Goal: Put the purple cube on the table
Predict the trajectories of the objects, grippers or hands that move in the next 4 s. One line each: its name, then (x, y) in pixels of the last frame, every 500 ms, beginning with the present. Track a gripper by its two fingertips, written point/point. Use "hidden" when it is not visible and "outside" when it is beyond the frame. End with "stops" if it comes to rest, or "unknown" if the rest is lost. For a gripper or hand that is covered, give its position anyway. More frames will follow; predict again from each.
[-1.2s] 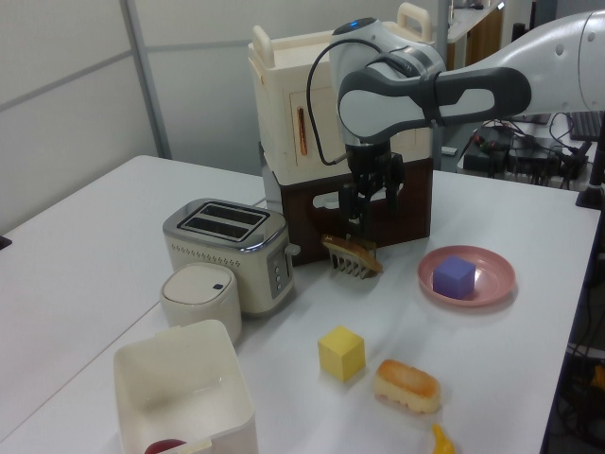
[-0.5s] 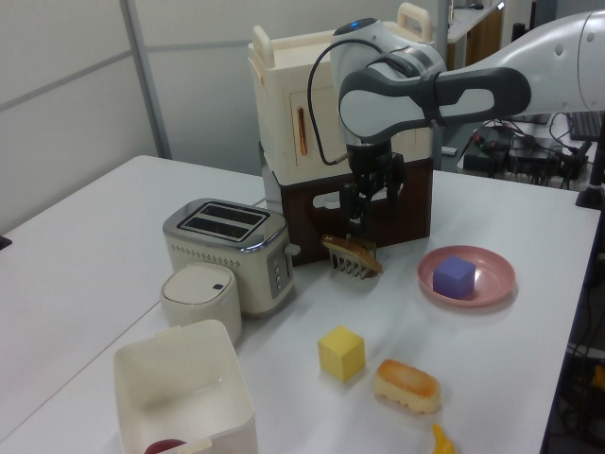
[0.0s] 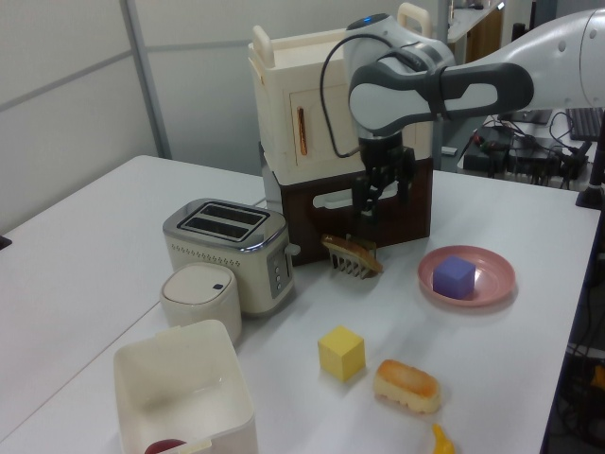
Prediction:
purple cube: (454, 278) (454, 278) (454, 278) (454, 276) (449, 269) (404, 272) (387, 303) (381, 312) (381, 312)
robot gripper: (370, 223)/(405, 203) (399, 238)/(432, 218) (423, 269)/(450, 248) (441, 278)/(464, 256) (442, 279)/(457, 258) (397, 283)/(414, 259) (377, 308)/(398, 283) (359, 285)/(389, 259) (344, 251)/(376, 225)

